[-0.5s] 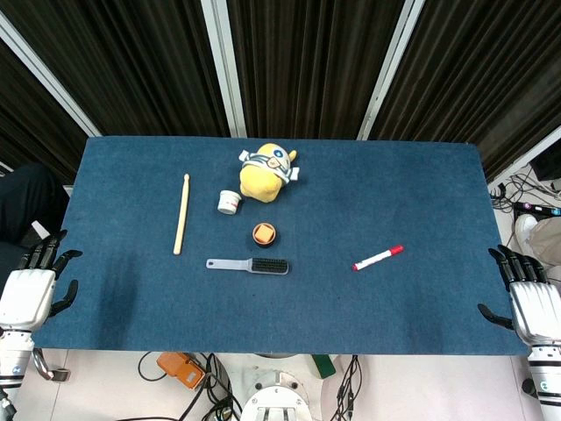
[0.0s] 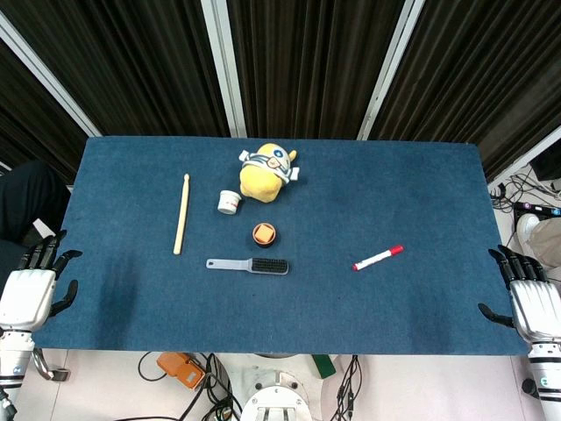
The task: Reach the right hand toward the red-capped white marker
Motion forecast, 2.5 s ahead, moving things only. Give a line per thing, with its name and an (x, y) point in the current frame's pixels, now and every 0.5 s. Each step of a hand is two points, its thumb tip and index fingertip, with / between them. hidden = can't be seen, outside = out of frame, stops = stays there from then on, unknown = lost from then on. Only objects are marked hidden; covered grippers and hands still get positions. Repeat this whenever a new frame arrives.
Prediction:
right robot hand: (479, 304)/(489, 250) (462, 291)/(463, 246) (414, 266)/(409, 233) (385, 264)/(382, 242) (377, 265)/(376, 250) (373, 261)/(374, 251)

